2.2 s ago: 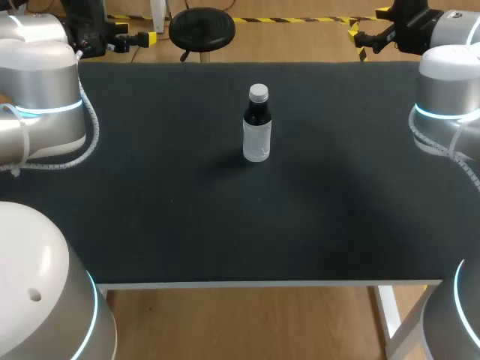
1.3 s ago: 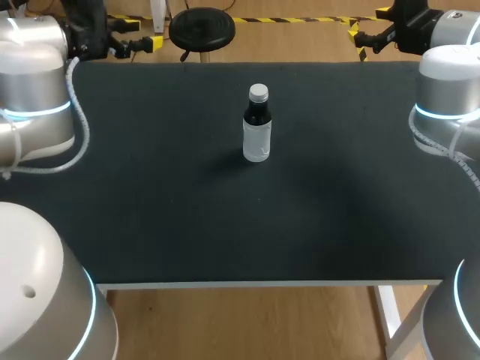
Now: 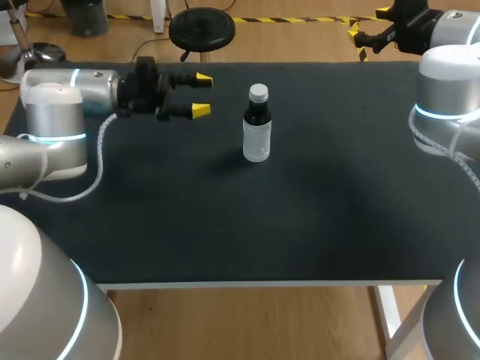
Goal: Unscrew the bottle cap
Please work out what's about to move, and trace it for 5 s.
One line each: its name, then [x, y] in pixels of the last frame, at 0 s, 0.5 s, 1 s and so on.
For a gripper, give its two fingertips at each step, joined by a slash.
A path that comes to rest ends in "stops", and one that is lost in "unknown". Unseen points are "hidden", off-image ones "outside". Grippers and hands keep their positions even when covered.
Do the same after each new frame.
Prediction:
dark bottle with white label: [257, 128] [257, 128] [257, 128] [257, 128] [257, 128] [257, 128] [256, 121] [241, 114] [239, 116] stops
white bottle cap: [259, 92] [259, 92] [259, 92] [259, 92] [259, 92] [259, 92] [258, 86] [241, 78] [239, 80] stops
robot's left gripper: [211, 80]/[209, 103] [228, 88]/[224, 112] [244, 87]/[238, 110] [259, 90]/[252, 113] [269, 90]/[261, 112] [274, 91]/[265, 112] [270, 93]/[265, 103] [253, 83]/[250, 94] [250, 86]/[248, 96] stops

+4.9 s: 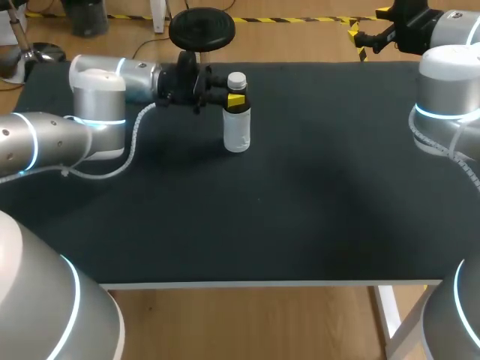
robot's right gripper: [348, 32]/[373, 14] [348, 32]/[373, 13] [341, 33]/[364, 14] [297, 40]/[319, 22] [252, 63]/[274, 45] [223, 80]/[245, 63] [217, 84]/[240, 68] [212, 81]/[237, 67] [220, 75]/[231, 69] [218, 76]/[227, 70] [225, 81]/[228, 72]

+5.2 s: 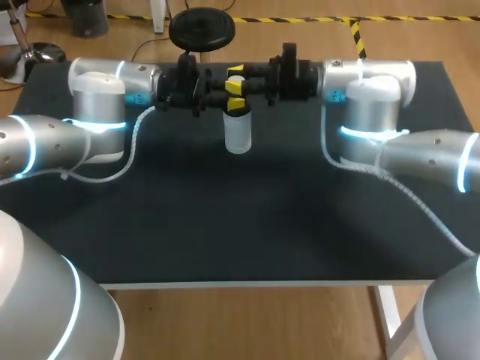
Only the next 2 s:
white bottle cap: [236, 83] [235, 79] [234, 75] [256, 60] [300, 70]
robot's right gripper: [223, 84]/[225, 74] [224, 86]/[219, 77] [228, 80]/[220, 70] [244, 60]/[234, 51] [298, 73]/[291, 64]

